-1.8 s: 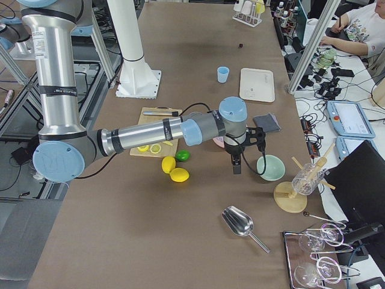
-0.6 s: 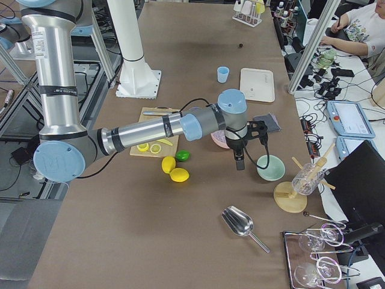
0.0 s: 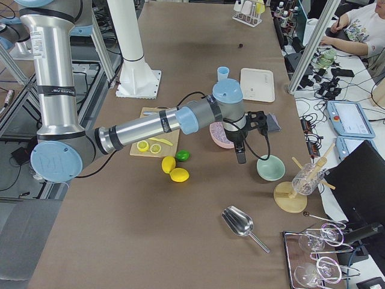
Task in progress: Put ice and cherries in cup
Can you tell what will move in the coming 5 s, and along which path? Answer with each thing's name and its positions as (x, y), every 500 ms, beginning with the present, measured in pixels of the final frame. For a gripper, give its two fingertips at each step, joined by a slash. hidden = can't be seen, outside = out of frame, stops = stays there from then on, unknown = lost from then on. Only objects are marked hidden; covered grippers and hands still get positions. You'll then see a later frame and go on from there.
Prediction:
robot's right gripper: (240, 144)/(243, 162) (238, 143)/(241, 161) (238, 142)/(241, 160) (239, 141)/(242, 159) (239, 140)/(243, 159) (241, 132)/(245, 149) (237, 117)/(240, 131) (236, 115)/(236, 127) (240, 118)/(240, 130) (242, 122)/(242, 133) (242, 124)/(242, 134)

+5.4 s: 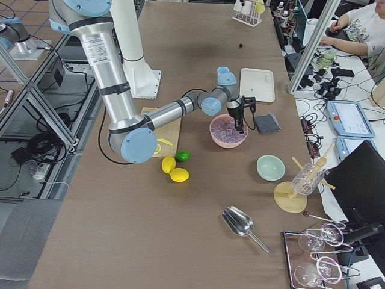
clear ice cube: (242, 132) (244, 124) (245, 115) (245, 104) (239, 88) (232, 74) (226, 69) (228, 67) (229, 65) hidden hidden
robot's right gripper: (242, 127)/(242, 133) (242, 128)/(242, 132) (243, 119)/(243, 123) (245, 100)/(245, 104) (239, 81)/(240, 85) (229, 71)/(230, 75) (225, 65)/(226, 68) (226, 63)/(227, 66) (227, 63)/(228, 66) (225, 64)/(226, 67) (222, 64)/(224, 68)

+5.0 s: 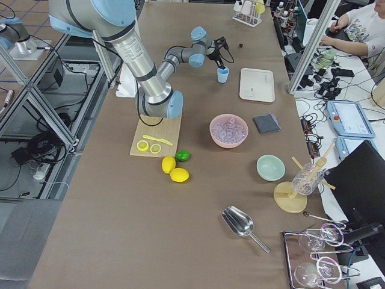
clear ice cube: (223, 137) (223, 137) (223, 137) (223, 137) (223, 137) (223, 137) (223, 137) (223, 137) (224, 136) (225, 133) (229, 130)
robot's right gripper: (223, 65)/(224, 68) (222, 58)/(226, 68) (229, 61)/(234, 72) (235, 79)/(239, 92) (235, 104)/(237, 117) (228, 122)/(228, 134) (223, 125)/(224, 134) (223, 129)/(224, 138) (223, 131)/(224, 138) (224, 130)/(224, 133) (229, 126)/(229, 129)

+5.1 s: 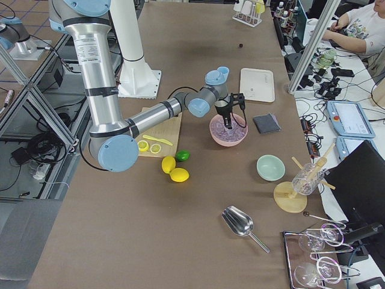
clear ice cube: (230, 129) (240, 106) (244, 87) (237, 74) (233, 66) (231, 66) (230, 65) hidden hidden hidden hidden
robot's left gripper: outside/(237, 4) outside/(238, 4) outside/(238, 4) outside/(238, 4) (239, 3)/(236, 9) (238, 6)/(235, 12) (239, 6)/(236, 12) (239, 6)/(236, 12) (242, 6)/(238, 12) (247, 8)/(243, 13) (250, 16)/(247, 21)
robot's right gripper: (230, 125)/(230, 128) (239, 106)/(239, 110) (244, 81)/(245, 84) (237, 68)/(238, 71) (233, 62)/(234, 65) (231, 60)/(232, 63) (227, 63)/(228, 66) (224, 65)/(225, 68) (222, 63)/(224, 69) (226, 60)/(231, 71) (239, 70)/(244, 83)

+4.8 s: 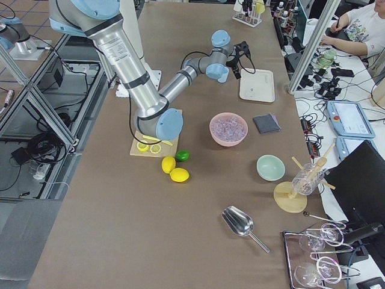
dark cherry: hidden hidden (241, 46) (241, 46) (241, 46) (241, 46) (241, 46) (241, 46) (242, 44) (247, 40) (251, 37)
robot's left gripper: (250, 12)/(246, 17) (250, 21)/(247, 26) (250, 27)/(247, 33) (248, 31)/(246, 37) (244, 36)/(242, 42) (242, 41)/(240, 47) (241, 43)/(240, 48) (241, 44)/(240, 48) (241, 45)/(241, 46) (248, 39)/(248, 40) (252, 37)/(252, 37)
robot's right gripper: (235, 65)/(239, 78) (242, 86)/(248, 101) (242, 117)/(249, 133) (243, 132)/(250, 148) (242, 134)/(249, 150) (242, 136)/(250, 152) (242, 138)/(249, 154) (241, 140)/(249, 156) (241, 141)/(249, 158) (240, 144)/(247, 160) (239, 143)/(246, 160)

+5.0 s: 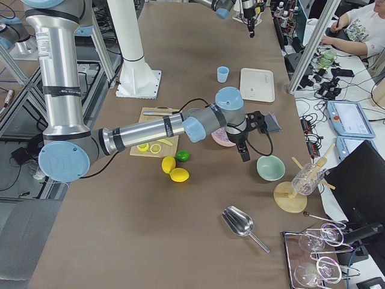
dark cherry: (251, 36) (242, 47) (232, 57) (226, 63) (224, 66) hidden hidden hidden hidden hidden hidden
robot's left gripper: (252, 37)/(252, 37) (243, 43)/(242, 43) (231, 58)/(231, 58) (226, 66)/(225, 66) (225, 67)/(224, 68) (228, 62)/(223, 65) (238, 49)/(234, 53) (246, 27)/(244, 33) (246, 11)/(244, 16) (243, 2)/(243, 6) outside/(242, 0)
robot's right gripper: (238, 143)/(245, 160) (239, 144)/(245, 160) (236, 145)/(243, 162) (232, 147)/(238, 165) (232, 149)/(238, 166) (233, 147)/(240, 165) (233, 148)/(239, 165) (234, 148)/(239, 166) (236, 148)/(242, 166) (240, 147)/(246, 165) (245, 151)/(250, 169)

